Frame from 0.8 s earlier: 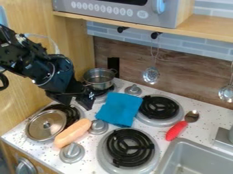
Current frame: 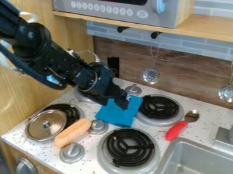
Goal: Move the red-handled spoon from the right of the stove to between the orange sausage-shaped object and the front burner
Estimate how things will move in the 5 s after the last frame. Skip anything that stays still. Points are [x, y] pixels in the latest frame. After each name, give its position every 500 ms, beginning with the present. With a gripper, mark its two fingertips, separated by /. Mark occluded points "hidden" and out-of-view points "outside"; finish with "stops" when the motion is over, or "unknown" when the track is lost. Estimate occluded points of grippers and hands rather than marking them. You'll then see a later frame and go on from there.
red-handled spoon: [182, 125] [182, 125] [182, 125] [182, 125] [182, 125] [184, 126] [185, 127] [181, 128] [169, 123] [150, 114] [130, 124]
black robot gripper: [105, 105]/[125, 109] [122, 110]/[141, 115] [139, 115]/[158, 121] [155, 120]/[175, 126] [166, 125]/[185, 133] [171, 128]/[188, 136] [174, 129]/[186, 136] [172, 131]/[181, 137] [162, 127]/[171, 133] [144, 119]/[153, 124] [124, 130]/[134, 135]

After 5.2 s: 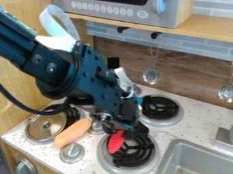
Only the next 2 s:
red-handled spoon: [125, 129] [107, 135] [103, 142] [101, 139] [100, 138]
black robot gripper: [118, 134]/[129, 139] [100, 140]/[109, 145] [92, 146]/[104, 152] [87, 141]/[104, 148] [84, 138]/[104, 146]

